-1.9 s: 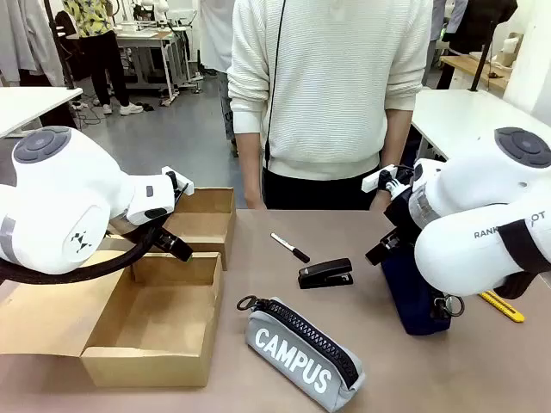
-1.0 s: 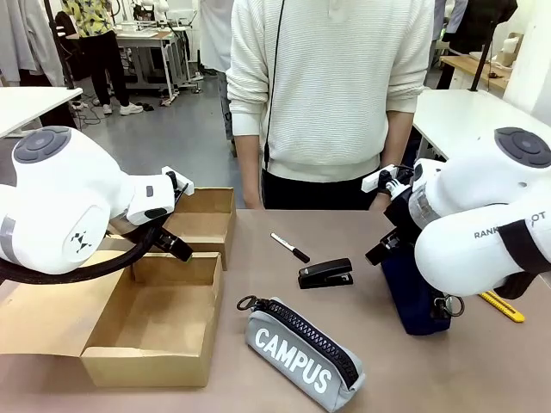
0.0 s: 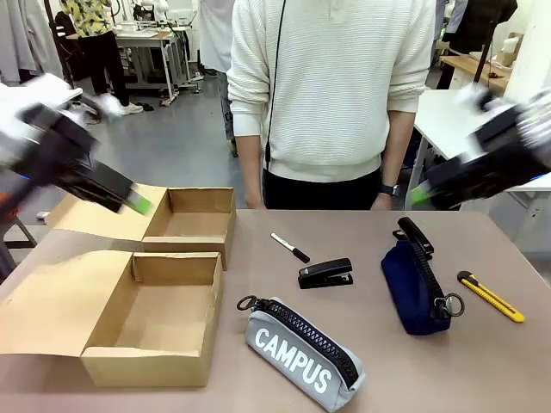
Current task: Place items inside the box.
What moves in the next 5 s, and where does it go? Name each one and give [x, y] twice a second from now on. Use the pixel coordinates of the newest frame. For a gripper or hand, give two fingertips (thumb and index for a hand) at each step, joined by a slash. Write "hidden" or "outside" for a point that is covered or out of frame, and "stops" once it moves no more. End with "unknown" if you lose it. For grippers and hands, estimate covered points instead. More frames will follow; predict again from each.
navy blue pencil case: [418, 287] [418, 287] [418, 287] [418, 287] [418, 287] [417, 285] [379, 224] [329, 179] [253, 184] [181, 203] [186, 219]
hand on the left: [264, 214]/[258, 227] [264, 214]/[258, 227] [266, 215]/[260, 228] [266, 215]/[260, 228] [265, 214]/[259, 227] [262, 212]/[256, 225] [284, 192]/[275, 202] [295, 170]/[284, 178] [251, 170]/[231, 171] [190, 193]/[158, 187] [195, 217]/[156, 214]
hand on the right: [370, 215]/[375, 228] [370, 215]/[375, 228] [369, 215]/[374, 228] [372, 222]/[382, 235] [395, 259]/[430, 276] [411, 275]/[443, 293] [370, 211]/[388, 227] [333, 152]/[343, 163] [333, 158]/[336, 168] [342, 192]/[340, 203] outside
robot's left gripper: [158, 216]/[132, 211] outside outside outside stops
robot's right gripper: [439, 208]/[405, 205] outside outside outside outside outside outside outside [444, 258]/[421, 270] [410, 274]/[387, 290] [371, 281]/[349, 318]

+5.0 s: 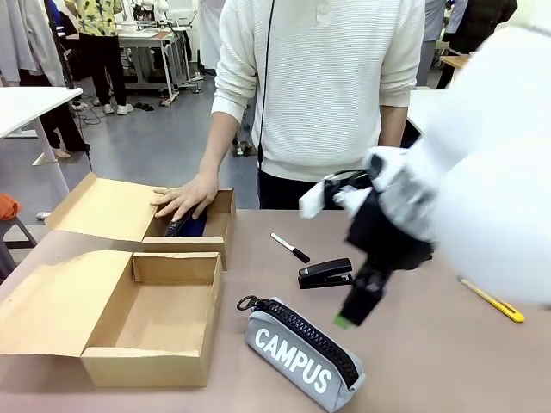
grey CAMPUS pencil case: [304, 353] [304, 353] [304, 353] [306, 355] [308, 358] [312, 360] [293, 336] [306, 329] [235, 303] [164, 277] [155, 285]
yellow utility knife: [491, 297] [491, 297] [491, 297] [491, 297] [491, 297] [491, 297] [491, 297] [491, 297] [491, 297] [491, 297] [416, 219]
hand on the left: [195, 217]/[156, 214] [219, 197]/[178, 197] [270, 191]/[264, 194] [260, 197]/[254, 204] [249, 204]/[243, 213] [241, 209]/[235, 220] [253, 210]/[246, 220] [270, 211]/[263, 222] outside outside outside
hand on the right: outside outside outside outside outside outside outside outside outside [473, 283]/[495, 298] [411, 216]/[425, 223]
robot's right gripper: [371, 281]/[349, 318] [316, 301]/[293, 335] [306, 322]/[282, 353] [299, 347]/[297, 351] [304, 342]/[296, 353] [310, 350]/[308, 353] [294, 326]/[290, 327] [309, 315]/[304, 315] [276, 290]/[271, 289] [183, 263]/[179, 261] [171, 268]/[167, 266]

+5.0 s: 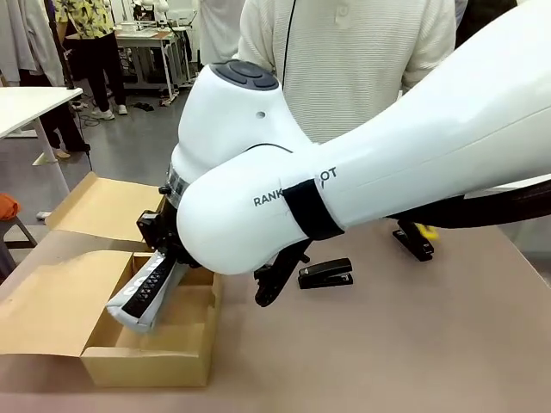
grey CAMPUS pencil case: [155, 285] [151, 307] [152, 320] [157, 319] stops
yellow utility knife: [416, 219] hidden hidden hidden hidden hidden [220, 233] stops
hand on the left: outside outside [288, 167]/[275, 178] outside outside outside [240, 208]/[232, 220] [240, 209]/[232, 220] [241, 210]/[234, 221] [247, 211]/[240, 222] [258, 211]/[250, 222]
hand on the right: [411, 216]/[425, 223] outside outside outside outside [360, 212]/[365, 224] outside outside [353, 212]/[359, 225] stops
robot's right gripper: [171, 268]/[167, 266] [159, 304]/[155, 302] [170, 310]/[145, 299] [172, 311]/[146, 300] [182, 310]/[137, 291] [177, 300]/[128, 278] [288, 280]/[241, 242] [312, 276]/[268, 234] [459, 202]/[441, 129] outside outside

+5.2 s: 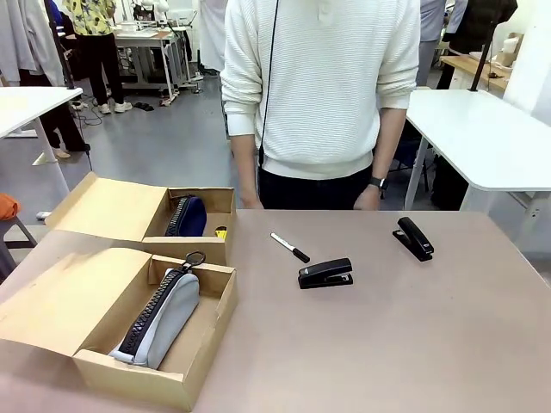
black stapler: [414, 238] [413, 238] [402, 232] [348, 201] [290, 182] [214, 193] [209, 213] [208, 220] stops
hand on the left: [263, 211]/[255, 222] [259, 210]/[252, 222] [262, 209]/[255, 220] [292, 196]/[283, 212] [302, 166]/[287, 201] [226, 201]/[202, 207] [218, 223]/[209, 225] [211, 229]/[204, 234] [222, 221]/[215, 229] [238, 210]/[231, 221] [238, 208]/[230, 219]
hand on the right: [355, 209]/[359, 222] [381, 229]/[388, 242] [392, 236]/[400, 249] [348, 190]/[348, 208] [329, 157]/[324, 195] [343, 204]/[347, 212] [359, 210]/[364, 222] outside outside [351, 212]/[357, 224] [348, 212]/[354, 224]
robot's right gripper: outside outside outside [512, 288]/[490, 234] outside/[544, 222] [432, 270]/[402, 237] [414, 286]/[382, 258] [382, 272]/[348, 272] [344, 253]/[324, 267] [354, 251]/[350, 274] [389, 244]/[383, 275]

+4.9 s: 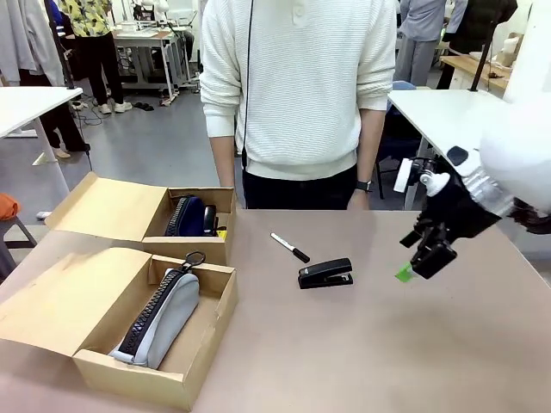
black stapler: [325, 274] [325, 274] [325, 274] [325, 274] [328, 278] [362, 298] [406, 322] [417, 330] [343, 303] [362, 297] [273, 286]
white pen with black cap: [290, 248] [290, 248] [290, 248] [290, 248] [290, 248] [290, 248] [290, 248] [294, 234] [278, 180] [215, 198] [214, 206]
hand on the left: [238, 208]/[231, 219] [236, 208]/[229, 219] [235, 208]/[228, 219] [237, 208]/[230, 219] [250, 209]/[241, 220] [272, 228]/[262, 233] [297, 251]/[285, 249] [304, 244]/[301, 250] [285, 180]/[271, 190] [207, 206]/[194, 194] [203, 213]/[207, 223]
hand on the right: [348, 212]/[354, 224] outside outside outside outside outside [359, 212]/[365, 224] [360, 212]/[366, 224] outside [359, 213]/[365, 225] outside
robot's right gripper: [401, 248]/[395, 277] [335, 251]/[332, 279] [321, 258]/[323, 284] [323, 269]/[325, 287] [325, 278]/[326, 286] [349, 277]/[344, 285] [417, 327]/[406, 329] [415, 323]/[398, 325] [348, 301]/[331, 298] [365, 295]/[348, 288] [287, 280]/[272, 271]

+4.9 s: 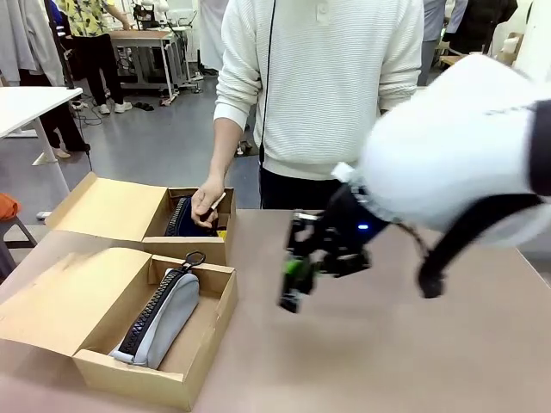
black stapler: [296, 283] [179, 299] [190, 310] [192, 328] [185, 346] stops
cardboard box with lid: [151, 219] [151, 219] [151, 219] [151, 219] [151, 219] [151, 219] [151, 219] [151, 219] [151, 219] [173, 209] [189, 215]
hand on the left: [200, 213]/[207, 224] [217, 209]/[211, 218] outside outside outside outside outside outside [146, 165]/[147, 183] [158, 137]/[160, 153] [216, 155]/[195, 163]
hand on the right: outside outside outside outside outside outside outside outside [124, 209]/[114, 238] [144, 165]/[121, 209] [198, 187]/[189, 211]
robot's right gripper: [315, 281]/[300, 272] [188, 294]/[173, 283] [201, 296]/[186, 286] [203, 314]/[185, 304] [206, 312]/[174, 293] [216, 306]/[172, 278] [311, 283]/[275, 242] [452, 245]/[444, 184] outside outside outside

